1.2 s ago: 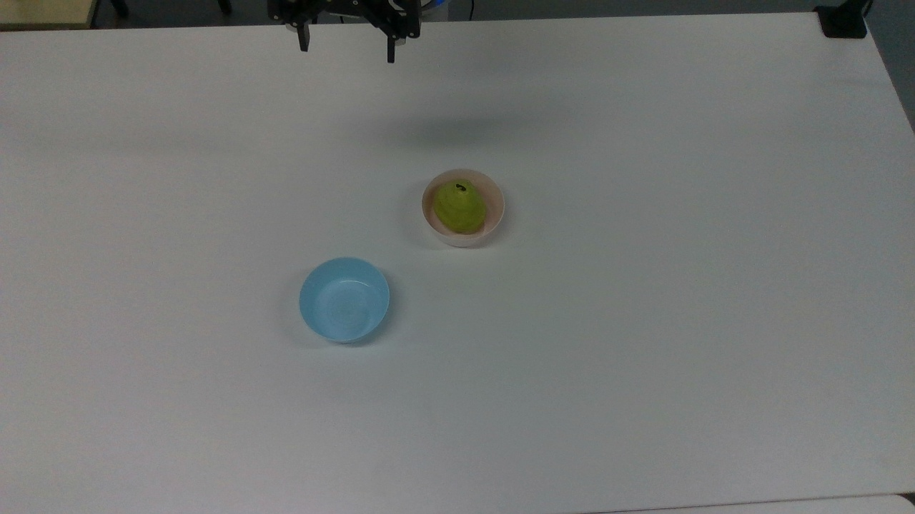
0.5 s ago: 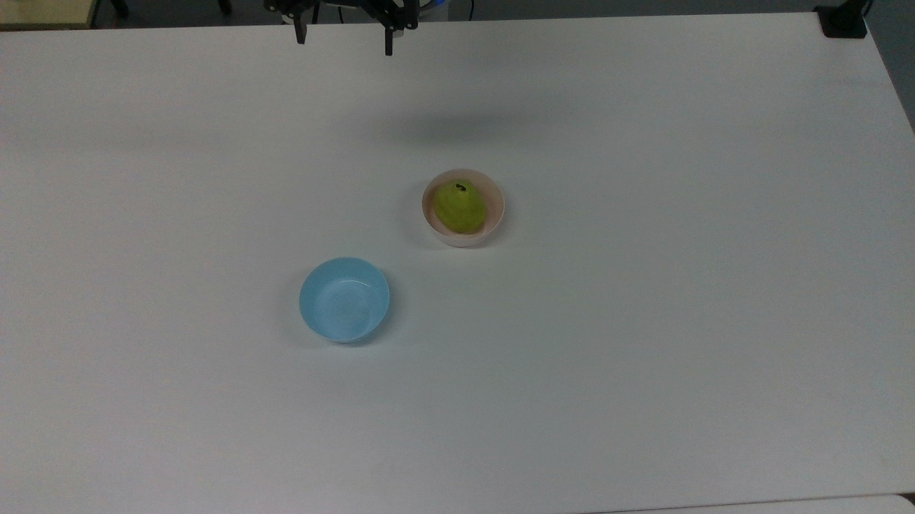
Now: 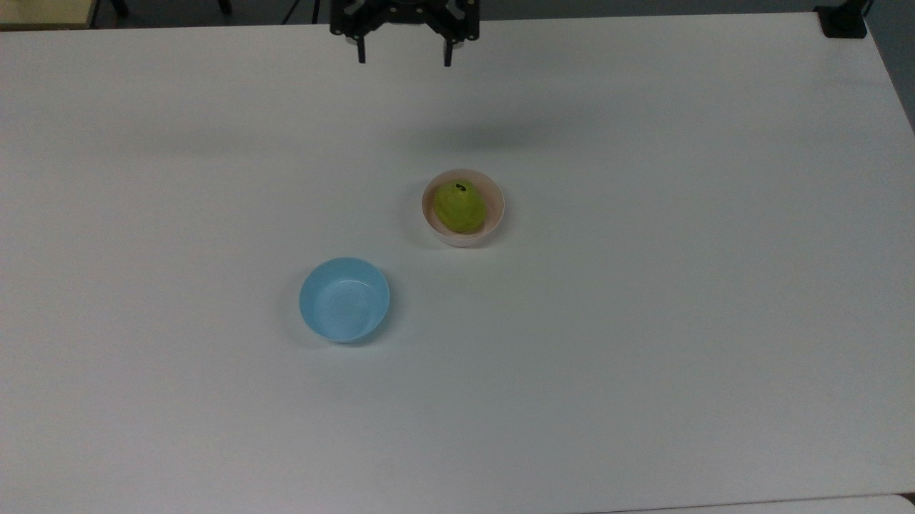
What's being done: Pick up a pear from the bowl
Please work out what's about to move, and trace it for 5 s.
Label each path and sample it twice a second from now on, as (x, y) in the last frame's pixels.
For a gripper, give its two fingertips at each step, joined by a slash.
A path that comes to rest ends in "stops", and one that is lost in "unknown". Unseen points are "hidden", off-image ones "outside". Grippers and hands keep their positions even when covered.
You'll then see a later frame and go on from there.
green pear: (460, 207) (460, 207) (460, 207) (460, 207) (462, 207) (437, 177) (346, 163) (300, 185) (300, 217) stops
black robot gripper: (362, 63)/(448, 66) (424, 146)/(497, 141) (431, 187)/(497, 181) (434, 207)/(491, 202) (439, 212)/(485, 206) (412, 181)/(463, 176) (318, 164)/(372, 165) (271, 185)/(325, 188) (270, 217)/(323, 219) (265, 149)/(344, 152) (323, 63)/(410, 67)

